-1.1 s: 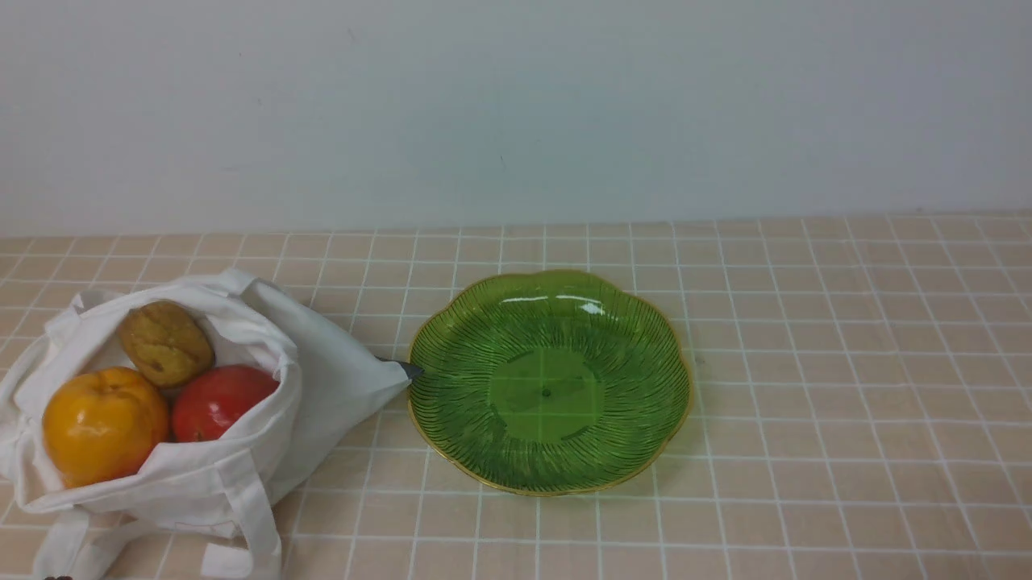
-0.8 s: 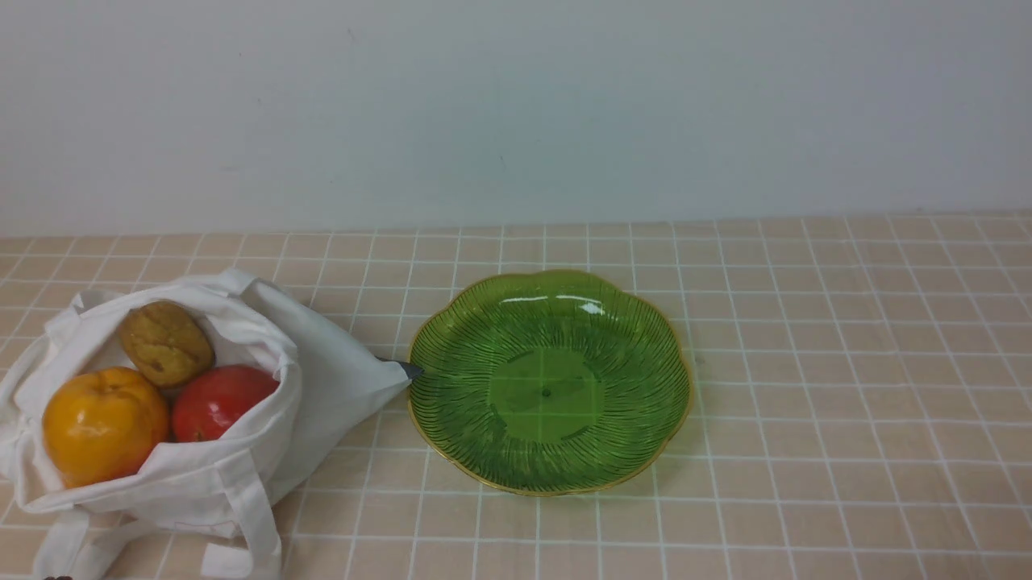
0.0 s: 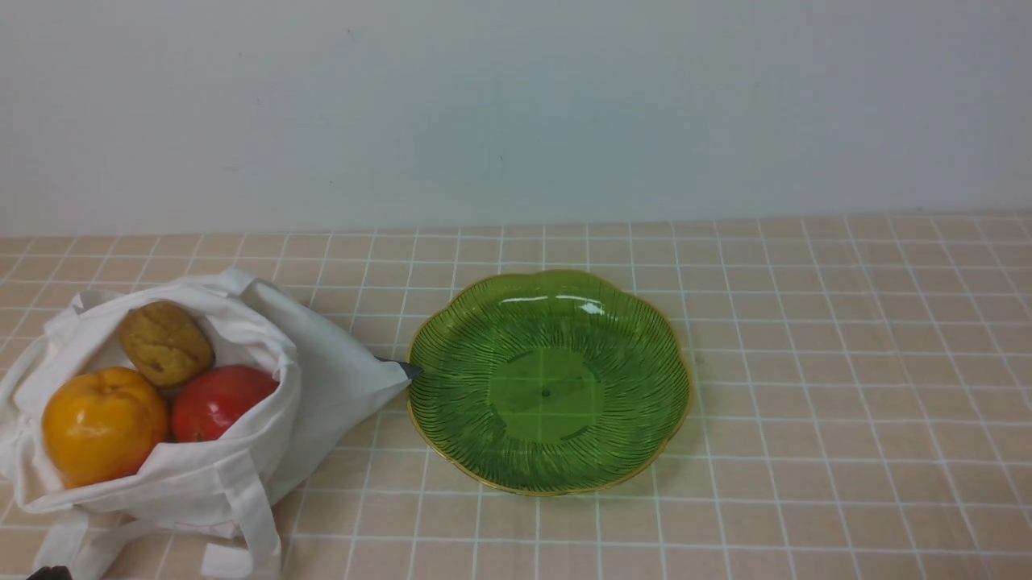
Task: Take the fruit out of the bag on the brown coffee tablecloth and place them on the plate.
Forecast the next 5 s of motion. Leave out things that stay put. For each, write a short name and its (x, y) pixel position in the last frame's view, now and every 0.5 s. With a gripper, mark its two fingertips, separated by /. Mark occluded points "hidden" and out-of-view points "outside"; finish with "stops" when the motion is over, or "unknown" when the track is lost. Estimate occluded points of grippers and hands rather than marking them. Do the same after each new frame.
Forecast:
brown potato-like fruit: (165, 343) (165, 343) (165, 343) (165, 343) (167, 346) (170, 347) (158, 340) (294, 337) (535, 355) (552, 390) (566, 340)
robot's left gripper: outside (24, 499)/(24, 499) outside (167, 321)/(168, 321) (149, 334)/(197, 323) (121, 340)/(211, 330) (130, 334)/(195, 327) (248, 284)/(309, 276) (501, 332)/(555, 341) (518, 365)/(590, 384) (486, 193)/(488, 193)

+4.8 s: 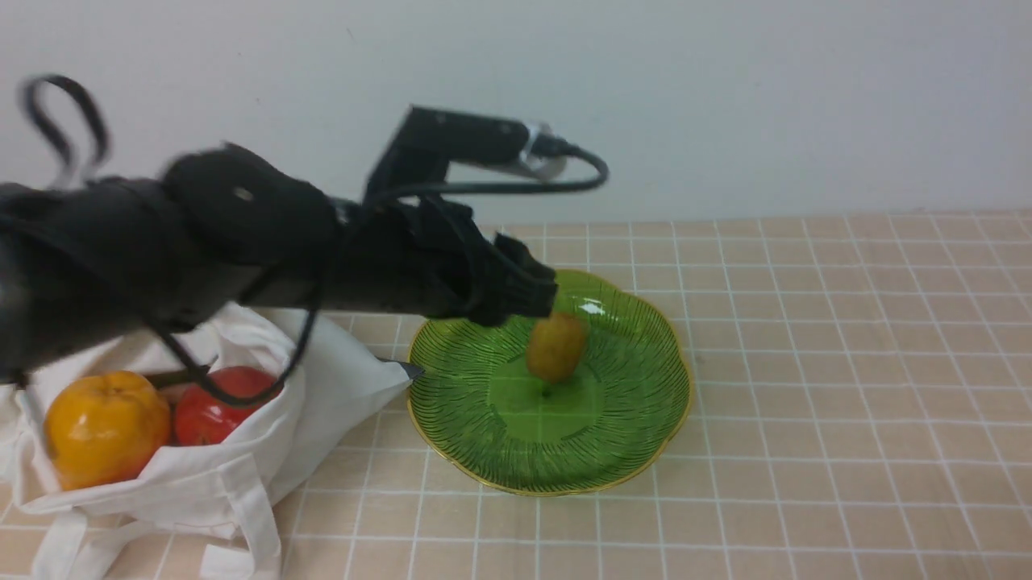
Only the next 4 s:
brown potato-like fruit: (556, 346) (585, 329) (571, 316) stops
robot's left gripper: (521, 269)/(548, 278) (342, 91)/(342, 91) (205, 174)/(205, 174) (155, 234)/(155, 234) (66, 517)/(66, 517) outside stops

